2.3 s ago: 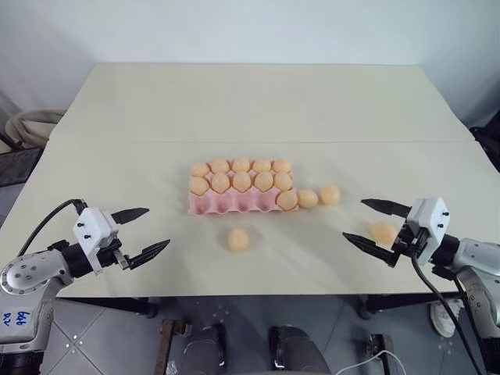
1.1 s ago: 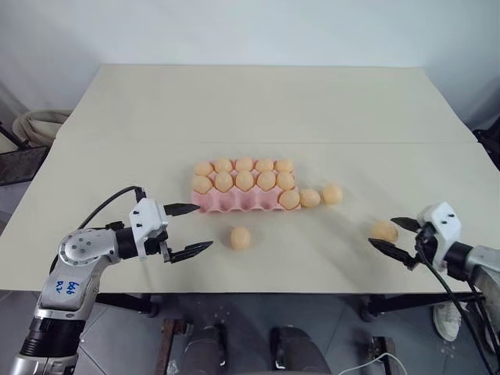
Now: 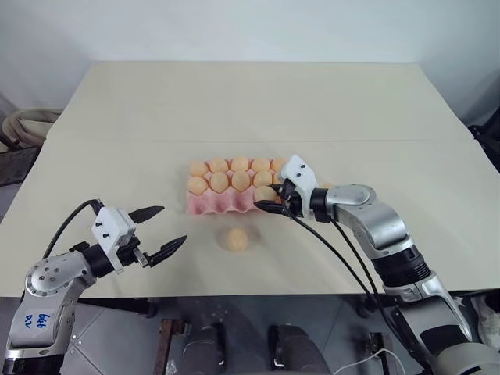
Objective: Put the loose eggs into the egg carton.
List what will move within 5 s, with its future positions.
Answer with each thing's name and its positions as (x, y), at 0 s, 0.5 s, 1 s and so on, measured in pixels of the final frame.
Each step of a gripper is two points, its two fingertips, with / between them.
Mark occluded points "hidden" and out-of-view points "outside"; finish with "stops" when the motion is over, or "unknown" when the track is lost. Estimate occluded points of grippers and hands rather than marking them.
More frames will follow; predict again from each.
beige egg: (327, 193) (329, 194) (330, 195) (330, 195) (328, 188) (324, 177) (235, 190) (242, 198) (240, 198) stops
left gripper: (164, 207)/(187, 236) (168, 206)/(190, 234) (167, 204)/(187, 233) (172, 201)/(192, 231) (175, 200)/(196, 230) (173, 201)/(195, 230) (156, 217)/(180, 244) (156, 209)/(181, 237) (148, 211)/(173, 237) (157, 207)/(180, 237) (174, 212)/(191, 250)
right gripper: (266, 186)/(253, 203) (322, 195)/(305, 220) (373, 208)/(351, 234) (364, 193)/(341, 214) (341, 175)/(320, 191) (327, 167)/(309, 180) (233, 178)/(222, 198) (266, 183)/(255, 214) (367, 200)/(345, 229) (359, 188)/(337, 214) (314, 187)/(301, 213)

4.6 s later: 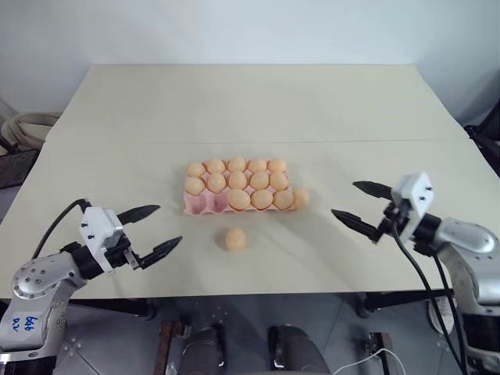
beige egg: (301, 198) (298, 198) (307, 203) (262, 185) (212, 182) (213, 202) (214, 202) (216, 202) (220, 201) (221, 201) (225, 200)
beige egg: (235, 239) (234, 241) (234, 241) (227, 241) (227, 241) (230, 241) (231, 240) (233, 240) (237, 239) (236, 235) (202, 199)
left gripper: (160, 206)/(182, 237) (177, 214)/(194, 254) (182, 219)/(197, 258) (173, 211)/(193, 248) (162, 214)/(184, 248) (173, 209)/(193, 245) (183, 214)/(197, 250) (190, 217)/(202, 251) (224, 224)/(236, 256) (232, 226)/(245, 246) (198, 193)/(216, 206)
right gripper: (352, 184)/(331, 209) (304, 188)/(294, 214) (297, 194)/(292, 210) (247, 175)/(242, 193) (209, 170)/(202, 191) (219, 165)/(211, 200) (318, 194)/(304, 229) (358, 209)/(344, 245) (355, 212)/(341, 251) (351, 213)/(338, 251) (341, 210)/(329, 247)

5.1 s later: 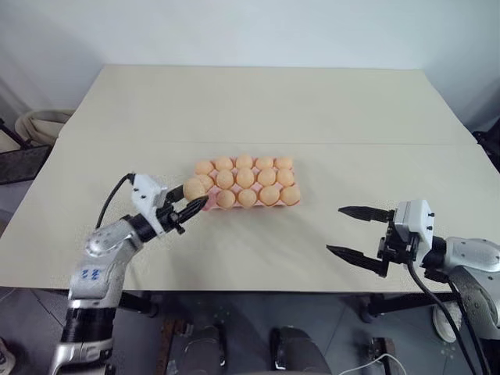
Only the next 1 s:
beige egg: (194, 190) (202, 200) (202, 202)
left gripper: (190, 184)/(209, 196) (191, 184)/(214, 205) (150, 209)/(170, 237)

